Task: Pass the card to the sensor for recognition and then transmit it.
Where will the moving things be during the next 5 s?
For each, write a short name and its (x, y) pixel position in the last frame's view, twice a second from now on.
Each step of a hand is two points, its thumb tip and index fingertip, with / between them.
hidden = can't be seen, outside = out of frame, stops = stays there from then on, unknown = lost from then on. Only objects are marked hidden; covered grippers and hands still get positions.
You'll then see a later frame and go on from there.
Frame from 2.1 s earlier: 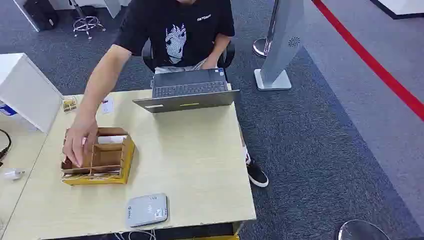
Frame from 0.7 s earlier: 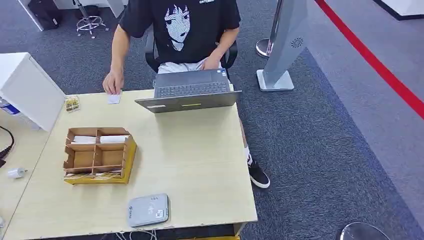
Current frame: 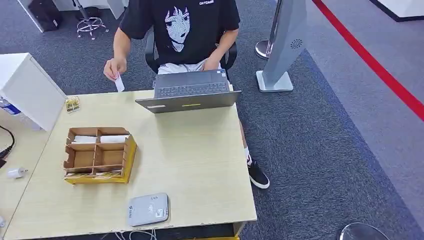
white ID card: (119, 82) (95, 72) (60, 91) (75, 90) (75, 97) (96, 140) (117, 183) (135, 209) (147, 211) (150, 211) (126, 162)
robot hand: outside outside (67, 102)/(54, 62) (74, 92)/(75, 85) (76, 99)/(76, 92) (100, 141)/(100, 134) (123, 184)/(124, 176) (141, 210)/(142, 203) (150, 211)/(151, 205) (153, 212)/(154, 206) (128, 162)/(128, 156)
human hand on the left: (117, 77)/(113, 80) (92, 70)/(80, 72) (55, 87)/(56, 95) (71, 85)/(74, 94) (68, 83)/(71, 97) (68, 92)/(66, 101) (68, 101)/(62, 106) (69, 106)/(60, 108) (72, 107)/(61, 107) (73, 107)/(63, 108) (74, 103)/(68, 106)

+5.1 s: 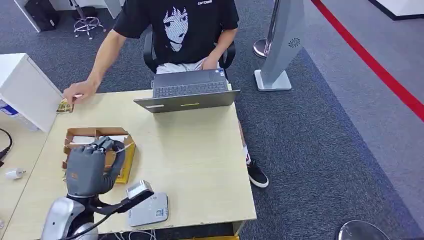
white ID card: (120, 150) (100, 123) (129, 145) (184, 190) (197, 202) (198, 208) (207, 215) (224, 208) (247, 146) (230, 86) (148, 71)
robot hand: (121, 150)/(121, 144) (103, 123)/(102, 115) (103, 125)/(89, 100) (105, 131)/(72, 86) (105, 140)/(78, 97) (104, 168)/(96, 129) (96, 189)/(100, 153) (89, 198)/(101, 162) (85, 200)/(98, 167) (86, 196)/(95, 161) (94, 188)/(97, 151)
human hand on the left: (74, 102)/(70, 105) (91, 98)/(90, 109) (98, 105)/(98, 116) (110, 99)/(106, 108) (145, 138)/(137, 145) (189, 201)/(183, 210) (212, 212)/(205, 224) (225, 201)/(214, 212) (194, 117)/(192, 119) (178, 60)/(180, 60) (151, 67)/(145, 74)
human hand on the right: (201, 66)/(203, 72) (202, 66)/(204, 72) (204, 66)/(206, 72) (209, 67)/(211, 74) (217, 76)/(219, 82) (223, 85)/(226, 92) (227, 86)/(230, 92) (229, 85)/(232, 91) (247, 96)/(253, 104) (232, 80)/(235, 89) (194, 52)/(193, 61)

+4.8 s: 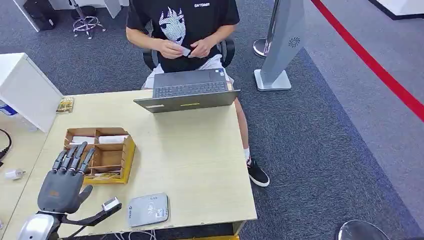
white ID card: (184, 51) (94, 102) stops
yellow printed card: (83, 175) (83, 175) (83, 175) (96, 178) (101, 179) (101, 175) (91, 147) (85, 129) (73, 107) (69, 93) (76, 97)
robot hand: (90, 187)/(93, 150) (100, 190)/(101, 153) (102, 193)/(104, 156) (99, 183)/(98, 175) (100, 182)/(99, 175) (95, 178)/(95, 171) (85, 153)/(86, 146) (79, 134)/(80, 127) (67, 115)/(69, 108) (65, 102)/(67, 93) (70, 113)/(67, 69)
human hand on the left: (183, 50)/(182, 54) (102, 93)/(90, 103) (111, 126)/(92, 129) (116, 133)/(96, 132) (103, 129)/(91, 130) (107, 126)/(100, 125) (107, 125)/(100, 124) (109, 117)/(103, 122) (82, 105)/(80, 112) (71, 89)/(73, 95) (78, 93)/(68, 90)
human hand on the right: (191, 45)/(189, 56) (197, 63)/(199, 69) (204, 65)/(207, 71) stops

